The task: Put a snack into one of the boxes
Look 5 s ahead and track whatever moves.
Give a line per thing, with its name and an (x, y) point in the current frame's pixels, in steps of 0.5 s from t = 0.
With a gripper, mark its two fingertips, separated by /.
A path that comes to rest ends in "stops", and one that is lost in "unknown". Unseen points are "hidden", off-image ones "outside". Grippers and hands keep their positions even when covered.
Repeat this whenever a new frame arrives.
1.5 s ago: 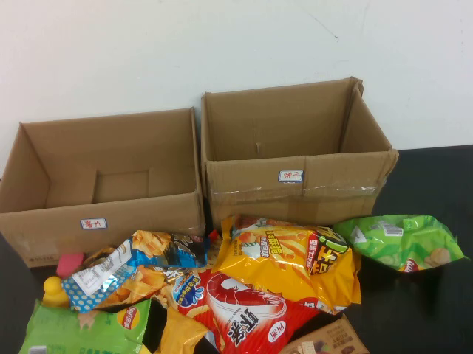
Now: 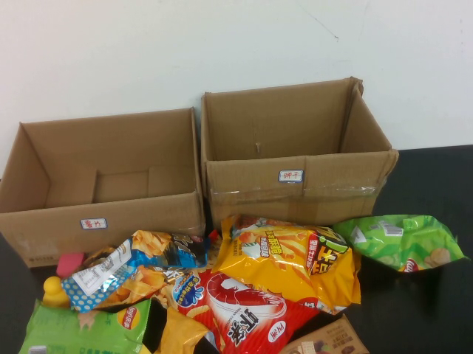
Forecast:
blue chip bag: (133, 267) (133, 267) (133, 267) (133, 267) (133, 267) (133, 267) (133, 267) (133, 267) (135, 269) (135, 233) (102, 137)
robot's left gripper: outside outside outside outside outside (70, 314)/(79, 324) (110, 260)/(151, 297) (111, 254)/(148, 287) (123, 271)/(144, 289) (119, 232)/(126, 237) (62, 118)/(71, 123)

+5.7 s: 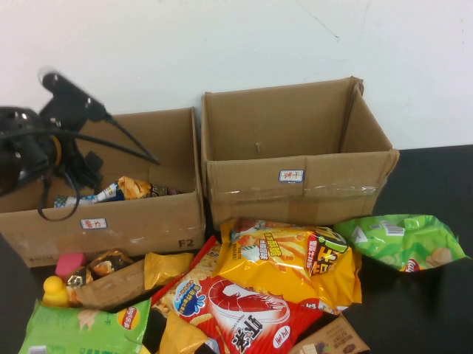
robot's left gripper: (60, 132)/(101, 157) (135, 236)/(137, 237) (162, 323)/(208, 342) (173, 346)/outside (181, 344)/(199, 351) (232, 167)/(253, 178) (262, 94)/(298, 106) (274, 126)/(277, 127) (190, 199)/(191, 199) (148, 234)/(148, 234) (15, 297)/(15, 297)

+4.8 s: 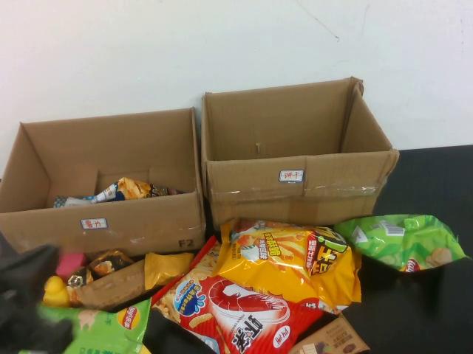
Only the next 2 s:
robot's left gripper: (63, 253)/(63, 253) outside outside stops

